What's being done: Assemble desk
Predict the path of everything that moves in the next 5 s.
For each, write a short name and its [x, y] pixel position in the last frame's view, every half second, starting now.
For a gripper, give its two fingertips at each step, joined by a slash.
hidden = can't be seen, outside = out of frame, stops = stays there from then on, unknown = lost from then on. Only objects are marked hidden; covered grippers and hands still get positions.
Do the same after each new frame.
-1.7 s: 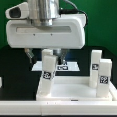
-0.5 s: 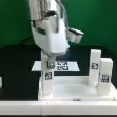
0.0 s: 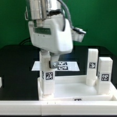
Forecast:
white desk leg: [48, 76] [48, 76] [48, 76] [48, 77] [48, 77] [48, 77] [49, 77] [48, 77] [45, 78] [44, 78] [46, 78]
gripper: [47, 64]/[53, 67] [39, 65]/[60, 67] [39, 65]/[63, 65] [47, 64]/[55, 66] [49, 65]/[50, 68] [47, 64]/[57, 67] [41, 64]/[61, 66] [37, 65]/[58, 65] [43, 65]/[52, 66] [45, 65]/[47, 67] [41, 64]/[51, 67]

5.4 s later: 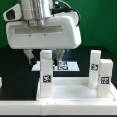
gripper: [36, 64]/[55, 65] [33, 64]/[57, 63] [41, 63]/[51, 64] [45, 63]/[49, 65] [48, 62]/[46, 65] [50, 64]/[45, 67] [46, 63]/[54, 68] [39, 66]/[56, 69] [44, 66]/[49, 69] [49, 67]/[45, 70] [47, 66]/[48, 71]

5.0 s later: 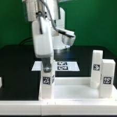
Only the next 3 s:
gripper: [47, 66]/[48, 71] [42, 67]/[56, 71] [37, 68]/[56, 69] [41, 67]/[48, 69] [45, 66]/[43, 69] [47, 66]/[43, 70] [52, 52]/[43, 56]

